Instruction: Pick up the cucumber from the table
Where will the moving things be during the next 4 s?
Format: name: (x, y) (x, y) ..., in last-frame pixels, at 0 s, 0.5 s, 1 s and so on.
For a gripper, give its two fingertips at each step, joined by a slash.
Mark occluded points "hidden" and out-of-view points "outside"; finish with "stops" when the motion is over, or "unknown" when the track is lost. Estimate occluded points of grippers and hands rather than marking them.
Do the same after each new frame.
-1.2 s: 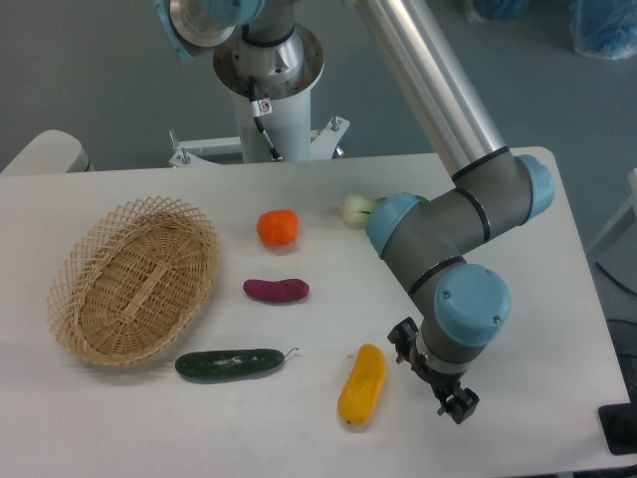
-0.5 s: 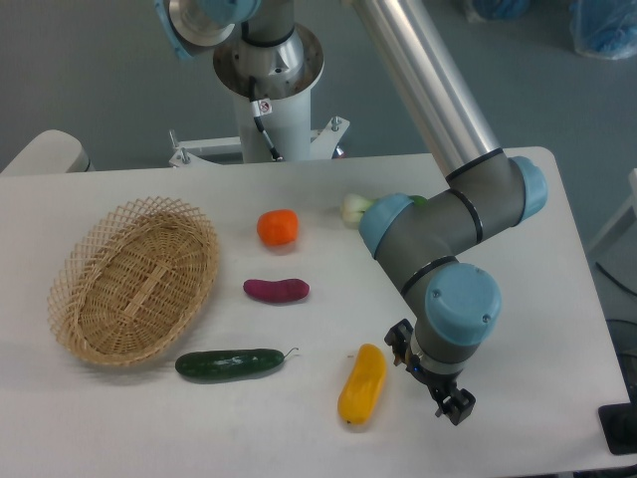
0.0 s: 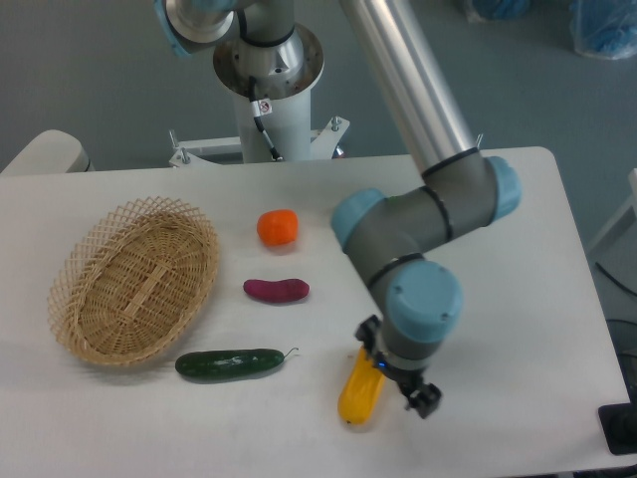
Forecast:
dark green cucumber: (230, 364) (230, 364) (230, 364) (230, 364) (229, 370) (231, 379) (267, 388) (329, 402) (387, 410)
gripper: (411, 405)/(374, 359) (326, 373)/(295, 328) (279, 372)/(252, 327) (267, 376)/(240, 332) (252, 377)/(235, 353) (248, 375)/(244, 369) (272, 375)/(269, 370) (366, 390)/(363, 386) (417, 404)/(413, 399)

